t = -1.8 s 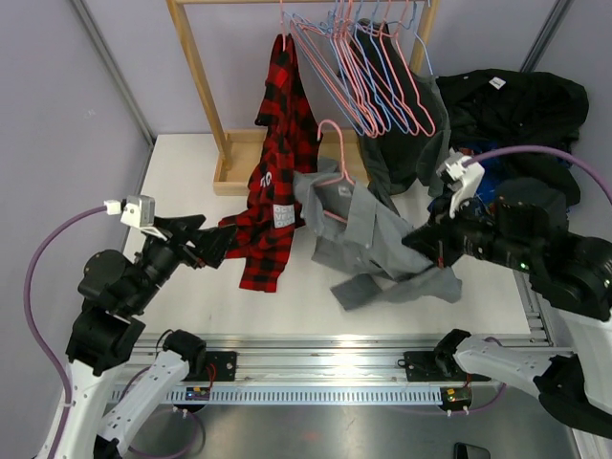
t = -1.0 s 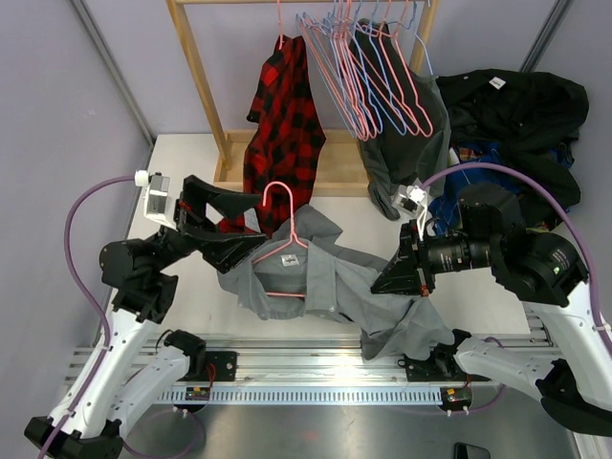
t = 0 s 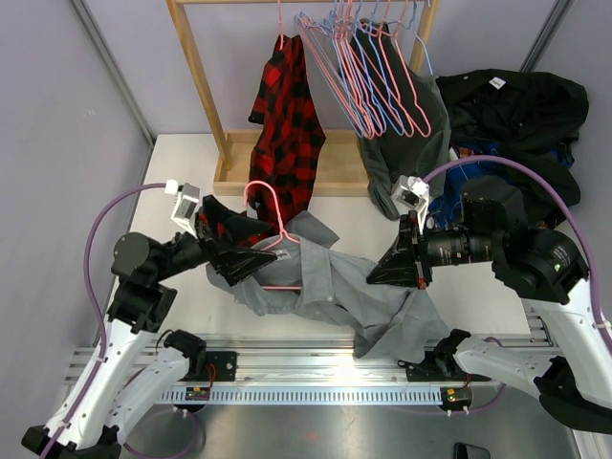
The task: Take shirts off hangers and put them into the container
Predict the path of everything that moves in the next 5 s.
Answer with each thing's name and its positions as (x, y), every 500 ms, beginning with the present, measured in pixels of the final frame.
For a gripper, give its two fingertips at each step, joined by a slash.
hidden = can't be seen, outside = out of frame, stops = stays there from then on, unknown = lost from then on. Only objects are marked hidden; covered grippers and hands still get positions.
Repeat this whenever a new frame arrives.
grey shirt: (333, 287) (326, 288) (321, 290) (313, 283) (290, 260) (307, 273) (316, 262) (306, 271) (304, 278) (295, 295) (295, 300)
pink hanger: (285, 256) (279, 256) (272, 258) (264, 249) (234, 218) (228, 249) (225, 256) (236, 287) (248, 347) (271, 272) (264, 258)
robot's left gripper: (269, 225)/(276, 252) (280, 207)/(274, 234) (275, 221)/(271, 231) (273, 215)/(273, 216) (235, 173)/(235, 173) (206, 233)/(207, 233) (198, 241)/(199, 242) (215, 278)/(215, 279) (206, 327)/(206, 328) (226, 241)/(227, 242) (223, 237)/(224, 238)
robot's right gripper: (368, 276)/(368, 276) (362, 274)/(362, 274) (357, 273)/(357, 273) (353, 275)/(354, 270) (353, 272)/(355, 266) (377, 228)/(377, 228) (409, 195)/(409, 195) (390, 200)/(390, 200) (389, 202)/(389, 202) (332, 255)/(332, 255) (359, 260)/(389, 242)

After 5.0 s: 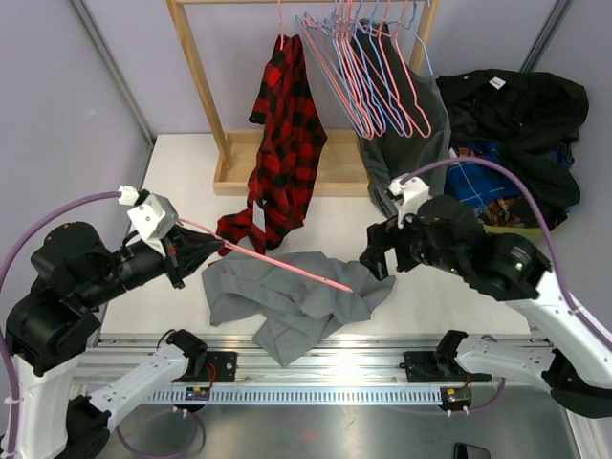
pink hanger: (263, 257) (272, 258) (271, 245) (268, 247) (268, 246) (294, 210) (344, 141) (350, 105) (320, 68) (310, 64) (321, 68)
robot's left gripper: (223, 239)/(224, 239) (253, 230)/(254, 230) (259, 218)/(260, 218) (261, 219)/(261, 220) (259, 215)/(261, 218) (186, 186)/(225, 204) (150, 214)/(187, 217) (160, 222)/(196, 225) (166, 227)/(202, 230) stops
robot's right gripper: (361, 258)/(392, 239) (360, 276)/(382, 250) (345, 295)/(360, 270) (346, 286)/(350, 280) (346, 285)/(346, 285) (347, 279)/(347, 279) (405, 224)/(405, 224) (363, 202)/(363, 202) (331, 131)/(331, 131) (321, 127)/(322, 127) (311, 180)/(340, 172)

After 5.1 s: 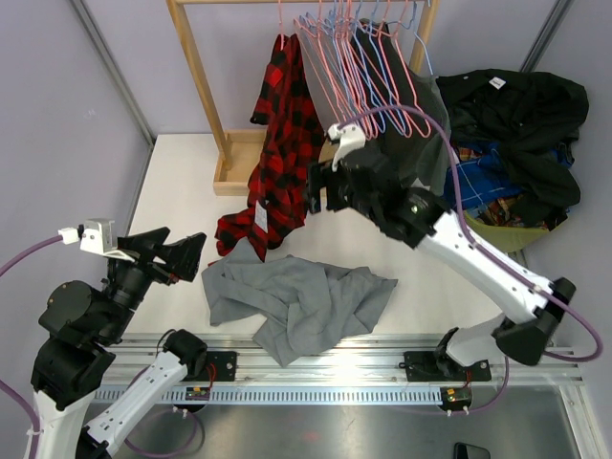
grey shirt: (295, 300) (286, 297) (279, 294) (288, 292) (363, 285) (435, 219) (507, 158) (512, 124) (514, 111) (521, 114) (521, 119)
red and black plaid shirt: (279, 152) (279, 151) (279, 150) (280, 152) (286, 168) (298, 170) stops
robot's left gripper: (169, 228)/(203, 232) (171, 231)/(205, 235) (163, 239)/(196, 244) (165, 242)/(198, 246) (176, 239)/(207, 244) (187, 232)/(218, 238) (191, 228)/(222, 234) (191, 227)/(223, 234) (190, 224)/(222, 230) (204, 220)/(235, 226) (215, 228)/(243, 232)
robot's right gripper: (305, 193)/(334, 184) (278, 300)/(305, 284) (265, 294)/(292, 284) (295, 286)/(295, 286) (372, 266)/(372, 266) (471, 191)/(471, 191) (579, 82)/(579, 82) outside outside outside (515, 122)/(515, 122)

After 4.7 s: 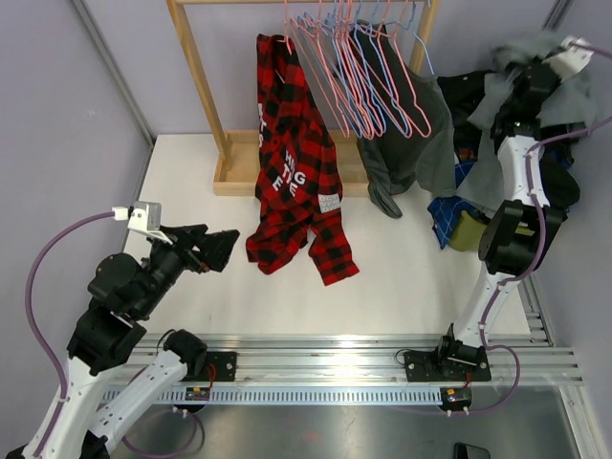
grey shirt: (524, 115) (520, 121) (515, 127) stops
red and black plaid shirt: (298, 170) (298, 170) (298, 170) (298, 170) (298, 170) (298, 170) (297, 170) (301, 147) (313, 180) (320, 248) (310, 287)
pink hanger: (289, 71) (289, 71) (289, 71) (289, 71) (289, 71) (289, 71) (287, 70) (287, 51) (285, 113) (274, 210) (263, 262)
robot's left gripper: (207, 225)/(237, 230) (217, 229)/(244, 234) (211, 235)/(237, 241) (203, 238)/(230, 244) (196, 240)/(224, 246) (192, 243)/(220, 249) (188, 245)/(216, 251) (188, 245)/(216, 251) (180, 247)/(210, 252) (192, 226)/(224, 248) (230, 223)/(249, 268)
robot's right gripper: (545, 66)/(545, 66) (508, 116)/(513, 122) (506, 95)/(532, 119) (414, 68)/(454, 66) (302, 116)/(333, 101) (298, 125)/(330, 111) (310, 128)/(310, 128) (318, 104)/(318, 104) (315, 134)/(315, 134) (357, 243)/(357, 243) (347, 277)/(347, 277)

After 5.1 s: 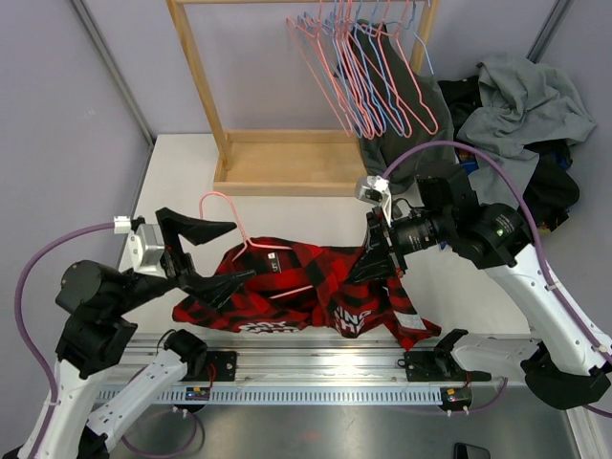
red and black plaid shirt: (306, 291) (296, 286) (286, 281) (277, 279) (273, 288) (269, 295) (269, 295) (279, 282) (287, 280) (283, 294) (264, 314)
pink hanger: (261, 268) (249, 258) (237, 249) (227, 244) (222, 261) (217, 275) (214, 276) (211, 267) (218, 287) (234, 294) (234, 239)
robot's left gripper: (237, 225)/(254, 269) (254, 231)/(259, 247) (256, 239)/(256, 240) (218, 207)/(219, 207) (213, 240)/(214, 241) (219, 250)/(219, 251) (212, 252)/(213, 253) (204, 244)/(205, 245) (212, 282)/(212, 283) (216, 297)/(216, 298) (214, 229)/(214, 229)
robot's right gripper: (347, 278)/(347, 278) (346, 285)/(346, 285) (339, 276)/(340, 266) (339, 259)/(342, 253) (322, 251)/(341, 234) (320, 252)/(330, 241) (321, 242)/(321, 242) (358, 208)/(358, 208) (391, 191)/(391, 191) (352, 214)/(352, 214) (311, 259)/(319, 255)

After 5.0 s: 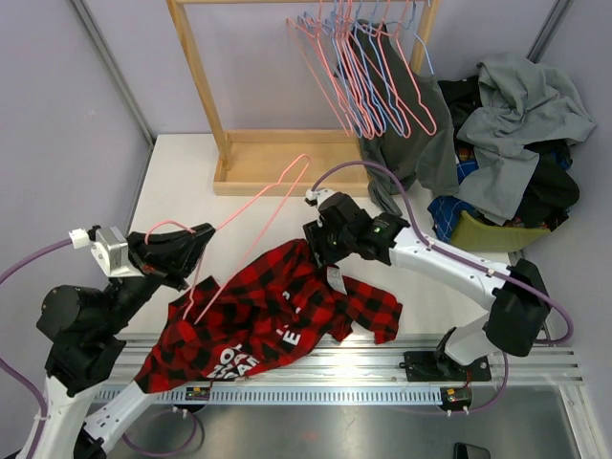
pink hanger: (234, 234) (252, 267) (269, 265) (269, 252) (281, 212) (297, 164) (301, 94) (292, 56) (297, 58) (301, 65) (302, 68)
robot's left gripper: (212, 226)/(212, 226) (243, 253)/(243, 254) (278, 249)/(278, 250) (283, 234)/(283, 235) (286, 215)/(286, 230) (194, 160)/(235, 181) (172, 208)/(212, 213) (166, 219)/(205, 224) (167, 219)/(205, 224) (168, 223)/(205, 227) (164, 231)/(200, 234)
robot's right gripper: (311, 260)/(326, 252) (354, 227)/(386, 210) (349, 255)/(371, 228) (339, 274)/(349, 256) (342, 274)/(342, 274) (343, 256)/(343, 256) (314, 142)/(314, 142) (302, 110)/(302, 110) (294, 160)/(326, 150) (253, 267)/(281, 249) (262, 309)/(290, 293)

